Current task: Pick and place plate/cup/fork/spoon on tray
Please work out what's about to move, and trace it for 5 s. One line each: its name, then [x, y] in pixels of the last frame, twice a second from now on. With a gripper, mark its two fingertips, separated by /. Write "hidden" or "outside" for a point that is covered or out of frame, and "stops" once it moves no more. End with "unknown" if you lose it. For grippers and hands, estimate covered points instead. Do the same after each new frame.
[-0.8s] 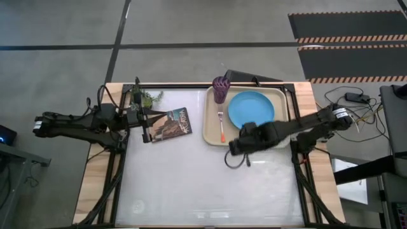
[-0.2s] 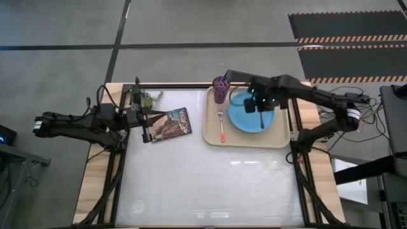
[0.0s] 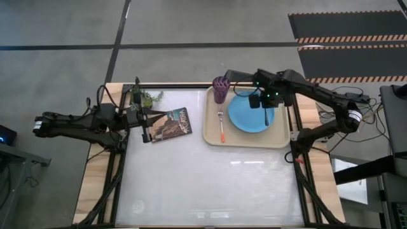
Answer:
black spoon: [265, 110] [273, 114] [279, 117] stops
robot's left gripper: [166, 113]/[166, 113] [166, 113]/[166, 113] [166, 112]/[166, 112] [166, 112]/[166, 112] [166, 112]/[166, 112] [166, 112]/[166, 112] [166, 112]/[166, 112] [166, 112]/[166, 112] [166, 112]/[166, 112] [167, 113]/[167, 113] [170, 122]/[170, 122]
robot's right gripper: [262, 107]/[262, 107] [270, 109]/[270, 109] [274, 115]/[274, 115] [276, 117]/[276, 117] [276, 116]/[276, 116] [274, 116]/[274, 116] [274, 115]/[274, 115] [275, 115]/[277, 115] [272, 113]/[276, 113] [265, 103]/[267, 102] [259, 120]/[260, 118]

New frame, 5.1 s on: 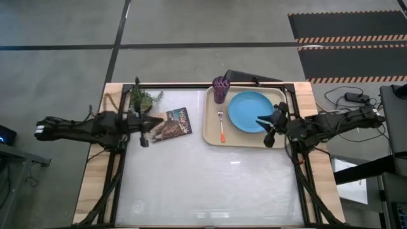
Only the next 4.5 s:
robot's left gripper: [165, 120]/[165, 120] [151, 119]/[151, 119] [155, 123]/[155, 123] [157, 124]/[157, 124] stops
robot's right gripper: [258, 120]/[260, 118] [257, 124]/[258, 121] [264, 124]/[265, 122] [264, 135]/[264, 133] [265, 135]/[265, 135] stops

